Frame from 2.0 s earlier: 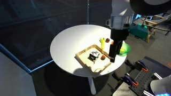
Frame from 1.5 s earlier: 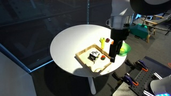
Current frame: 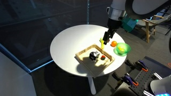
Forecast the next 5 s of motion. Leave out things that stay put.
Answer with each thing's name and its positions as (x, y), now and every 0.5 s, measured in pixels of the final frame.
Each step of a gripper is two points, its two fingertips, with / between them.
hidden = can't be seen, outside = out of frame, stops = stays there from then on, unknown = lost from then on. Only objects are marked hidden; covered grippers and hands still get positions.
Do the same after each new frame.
gripper: (111, 38)/(105, 44) (109, 38)/(103, 43) (108, 40)/(103, 45) (109, 42)/(104, 47) (110, 44)/(106, 49) (111, 44)/(106, 49) (111, 45)/(106, 50) (108, 47)/(104, 53) (105, 50)/(103, 56) (103, 51)/(101, 57) (103, 52)/(101, 58)

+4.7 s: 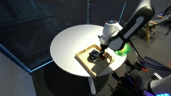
red toy strawberry: (103, 58) (103, 58) (103, 58) (103, 58) (103, 58) (103, 58) (104, 56) (104, 54) (104, 52) (105, 50) (106, 48)
gripper: (103, 51)/(101, 57) (102, 52)/(100, 58) (103, 53)/(101, 59) (103, 54)/(101, 59) (103, 55)/(102, 59) (103, 56)/(102, 59) (105, 55)/(103, 58) (104, 53)/(102, 56) (104, 51)/(102, 54) (106, 48)/(104, 51) (108, 46)/(105, 48)

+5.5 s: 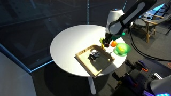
red toy strawberry: (107, 46) (108, 45) (109, 46) (109, 46) (108, 46) (107, 48) (106, 50) stops
gripper: (108, 45)/(105, 47) (109, 44)/(106, 46) (111, 45)/(107, 46) (110, 45)/(107, 46) (109, 46)/(106, 47) (110, 46)/(106, 48) (111, 45)/(106, 47) (111, 44)/(106, 46) (115, 42)/(109, 44) (119, 42)/(112, 44) (120, 42)/(113, 43)

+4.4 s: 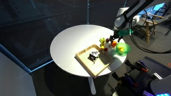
orange fruit: (114, 44) (114, 44) (114, 44) (114, 44) (114, 44) (114, 44) (114, 44) (114, 44) (114, 44) (114, 42) (115, 40)
gripper: (118, 42)/(112, 44) (120, 42)/(113, 43) (121, 40)/(115, 42) (122, 39)/(115, 41) (121, 40)/(115, 41) (120, 40)/(114, 42) (119, 42)/(113, 43) (119, 42)/(113, 43) (118, 42)/(113, 43) (118, 42)/(113, 43) (118, 39)/(113, 40)

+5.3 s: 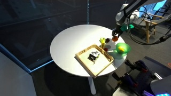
orange fruit: (115, 39) (117, 40) (118, 41) (121, 43) (123, 44) (125, 44) (127, 45) (127, 46) (127, 47) stops
gripper: (118, 38)/(114, 39) (120, 38)/(115, 39) (122, 40)/(117, 41) (124, 42)/(119, 43) (126, 43)/(122, 45) (130, 43)/(125, 44) (130, 44)/(125, 45) (130, 45)/(125, 46) (130, 46)/(125, 47) (131, 45)/(125, 47) (131, 44)/(124, 45)

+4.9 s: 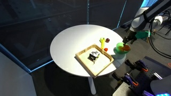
gripper: (131, 44)/(124, 46) (128, 42)/(121, 44) (124, 40)/(117, 42) (120, 39)/(113, 40) (119, 39)/(112, 39) (119, 39)/(112, 39) (119, 38)/(111, 39) (118, 37)/(111, 38) (116, 37)/(109, 37) (113, 36)/(106, 36) (110, 36)/(104, 36)

